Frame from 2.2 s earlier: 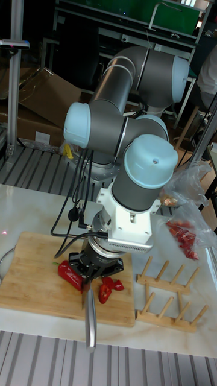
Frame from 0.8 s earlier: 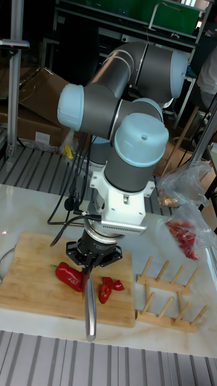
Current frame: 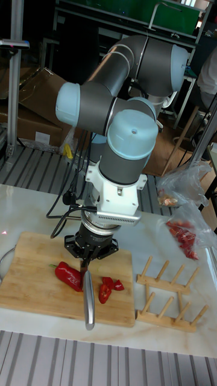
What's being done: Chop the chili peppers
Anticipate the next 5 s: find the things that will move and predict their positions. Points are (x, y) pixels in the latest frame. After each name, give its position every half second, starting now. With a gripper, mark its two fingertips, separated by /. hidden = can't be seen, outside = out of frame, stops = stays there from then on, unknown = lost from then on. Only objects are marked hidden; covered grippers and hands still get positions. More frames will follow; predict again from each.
steel kitchen knife: (88, 292) (86, 294) (86, 298) (86, 301) (87, 304) (87, 302) (88, 300) (88, 303) (89, 306) stops
red chili pepper with stem: (70, 277) (68, 277) (68, 278) (69, 279) (70, 281) (70, 280) (70, 279) (70, 281) (70, 283) (70, 284) (70, 286)
narrow red chili slice: (85, 286) (83, 286) (83, 287) (84, 289) (85, 291) (85, 290) (86, 288) (86, 290) (86, 292) stops
wide red chili slice: (77, 282) (75, 281) (75, 283) (76, 285) (77, 287) (77, 286) (78, 284) (77, 286) (77, 288) (77, 290) (78, 291)
black two-finger gripper: (83, 266)/(86, 266) (81, 268)/(85, 269) (81, 271)/(84, 272) (82, 275)/(85, 275) (83, 278)/(86, 278) (83, 276)/(86, 277) (83, 273)/(86, 274) (83, 276)/(87, 277) (84, 279)/(87, 280) stops

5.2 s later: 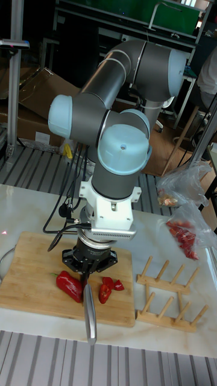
steel kitchen knife: (89, 307) (88, 301) (96, 301) (104, 300) (105, 299) (99, 296) (94, 294) (90, 294) (86, 294) (82, 302) (78, 310)
hollow red chili piece: (105, 293) (105, 293) (108, 294) (110, 294) stops
narrow red chili slice: (87, 292) (87, 290) (93, 290) (100, 290) (102, 291) (102, 291) stops
black two-finger gripper: (83, 280)/(86, 281) (82, 275)/(86, 275) (90, 274)/(93, 275) (97, 274)/(101, 274) (98, 272)/(102, 273) (93, 270)/(96, 271) (87, 268)/(91, 268) (84, 268)/(88, 269) (81, 269)/(85, 270) (79, 276)/(82, 276) (76, 282)/(80, 283)

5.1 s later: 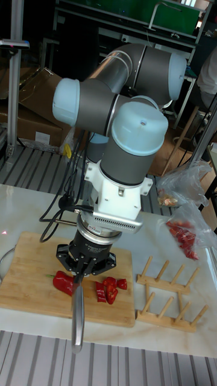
steel kitchen knife: (78, 311) (77, 311) (77, 312) (75, 314) (75, 315) (74, 316) (74, 317) (73, 318) (73, 319) stops
black two-finger gripper: (76, 284)/(79, 284) (76, 283)/(79, 284) (75, 283)/(79, 284) (73, 285)/(77, 286) (73, 286)/(76, 287) (73, 287)/(76, 287) (72, 287)/(76, 288) (72, 288)/(75, 288) stops

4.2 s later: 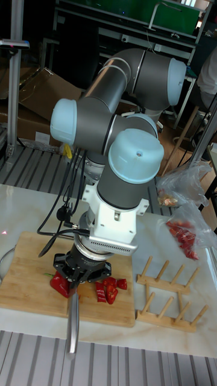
steel kitchen knife: (73, 320) (73, 320) (72, 320) (72, 320) (72, 321) (72, 322) (72, 322) (74, 321) (75, 319) (77, 317) (78, 311)
red chili pepper with stem: (63, 285) (63, 285) (62, 285) (62, 285) (62, 286) (62, 286) (62, 286) (63, 284) (63, 282) (63, 279) (64, 274)
wide red chili slice: (75, 290) (74, 291) (74, 291) (74, 291) (74, 291) (75, 292) (75, 291) (76, 290) (77, 288) (77, 286) (78, 280)
black two-finger gripper: (71, 289)/(75, 289) (71, 289)/(74, 289) (70, 289)/(74, 289) (70, 289)/(74, 289) (70, 290)/(74, 290) (70, 290)/(74, 291) (71, 291)/(74, 291) (71, 289)/(75, 290) (72, 288)/(76, 288) (73, 286)/(77, 286) (74, 281)/(78, 282)

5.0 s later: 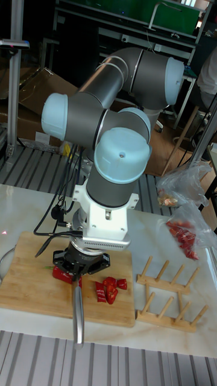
steel kitchen knife: (78, 311) (77, 306) (75, 302) (76, 301) (78, 305) (81, 309) (83, 314) (87, 319) (94, 322) (95, 317) (95, 313)
red chili pepper with stem: (64, 274) (63, 273) (62, 272) (62, 273) (63, 277) (63, 279) stops
wide red chili slice: (78, 280) (77, 278) (76, 277) (76, 278) (78, 280) (79, 283) (81, 285) (85, 286) (93, 288) stops
black two-finger gripper: (74, 281)/(78, 282) (73, 277)/(77, 278) (72, 273)/(75, 274) (72, 274)/(76, 275) (74, 279)/(77, 279) (75, 283)/(79, 284) (78, 287)/(81, 288) (81, 291)/(85, 292) (87, 293)/(91, 294) (87, 289)/(91, 289) (88, 284)/(92, 285)

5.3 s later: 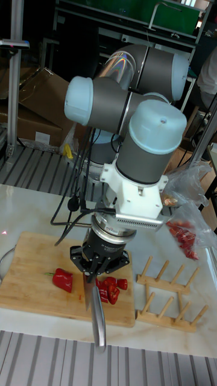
steel kitchen knife: (96, 311) (82, 306) (71, 301) (70, 303) (69, 304) (69, 305) (68, 307) stops
black two-finger gripper: (88, 282)/(92, 283) (76, 278)/(80, 279) (67, 275)/(71, 276) (67, 276)/(70, 277) (66, 277)/(70, 278) (66, 278)/(70, 279) stops

